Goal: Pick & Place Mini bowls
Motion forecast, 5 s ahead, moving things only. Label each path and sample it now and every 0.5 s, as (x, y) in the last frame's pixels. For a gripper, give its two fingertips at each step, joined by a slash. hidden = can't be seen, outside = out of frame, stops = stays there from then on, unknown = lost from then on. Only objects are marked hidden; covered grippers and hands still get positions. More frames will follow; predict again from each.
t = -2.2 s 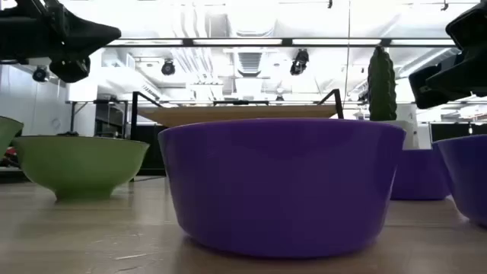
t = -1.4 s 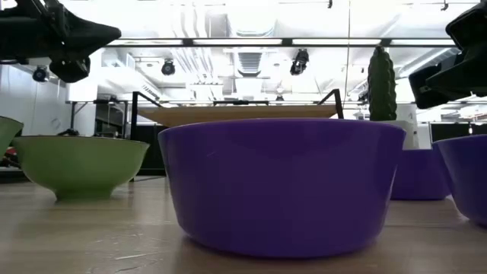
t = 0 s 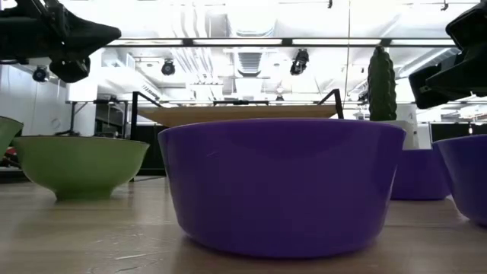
purple bowl: (411, 174) (411, 174) (411, 174) (411, 174) (411, 174) (411, 174) (411, 174) (401, 174) (370, 129) (335, 73) (312, 66)
robot's right gripper: (430, 83)/(430, 83) (431, 83)/(431, 83) (424, 49)/(424, 49) (410, 40)/(400, 47) outside/(460, 64) (470, 137)/(432, 136) (465, 158)/(430, 155) (444, 165)/(427, 161) (421, 150)/(421, 150) (356, 58)/(356, 58) (305, 28)/(305, 28)

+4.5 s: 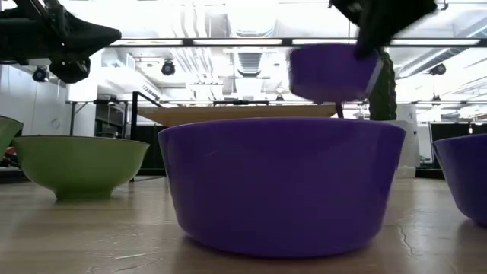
purple bowl: (335, 73) (312, 66) (288, 60) (283, 86) (284, 100) (287, 100) (290, 99) (292, 98) (296, 99) stops
robot's right gripper: (356, 58)/(356, 58) (305, 28)/(305, 28) (293, 44)/(293, 44) (286, 79)/(286, 79) (284, 97)/(284, 97) (286, 96)/(286, 96) (291, 87)/(291, 87) (293, 94)/(293, 94) (295, 92)/(294, 92) (298, 74)/(297, 76) (331, 39)/(326, 43)

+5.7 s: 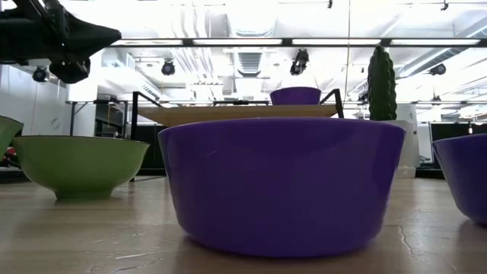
purple bowl: (479, 180) (479, 180) (479, 180) (479, 180) (479, 180) (473, 180) (441, 137) (403, 85) (365, 32) (316, 24) (287, 28)
robot's right gripper: outside outside outside outside outside outside outside outside outside (334, 18)/(334, 18) (289, 13)/(289, 13)

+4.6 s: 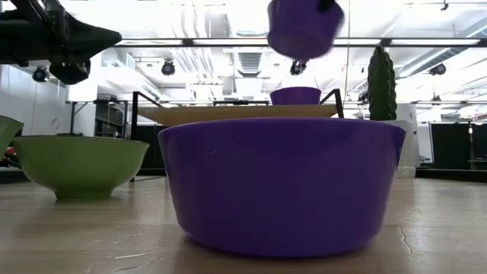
purple bowl: (305, 25) (282, 28) (289, 72) (294, 88) (295, 90) (297, 94) stops
robot's right gripper: (321, 12)/(321, 12) (286, 19)/(286, 19) (287, 64)/(287, 64) (292, 82)/(292, 82) (293, 83)/(293, 83) (296, 89)/(296, 89) (298, 85)/(298, 86) (297, 71)/(297, 72) (295, 52)/(293, 54) (326, 12)/(317, 17) outside

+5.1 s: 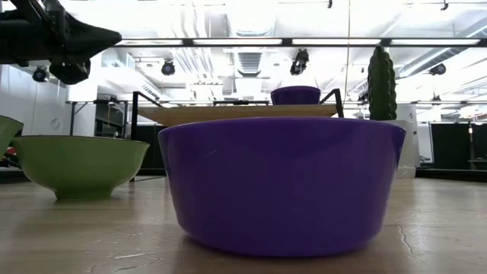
purple bowl: (282, 185) (282, 185) (282, 185) (281, 185) (278, 185) (271, 177) (275, 139) (285, 17) (288, 2) hidden (284, 7)
robot's right gripper: outside (475, 30)/(437, 33) (421, 91)/(391, 88) (407, 129)/(379, 124) (386, 179)/(363, 172) (376, 170)/(361, 165) (374, 132)/(374, 132) outside outside outside outside

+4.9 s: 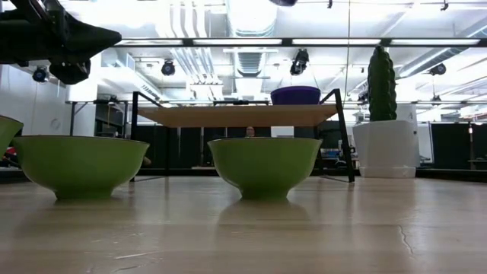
purple bowl: (284, 1) (285, 32) (292, 56) (290, 69) (289, 78) (294, 84) (295, 88) (299, 93) (300, 89) stops
robot's right gripper: outside (283, 26)/(283, 26) (289, 50)/(289, 50) (283, 67)/(283, 67) (284, 69)/(284, 69) (288, 77)/(288, 77) (291, 82)/(291, 82) (295, 89)/(295, 89) (297, 78)/(297, 79) (298, 69)/(299, 70) (304, 74)/(304, 74)

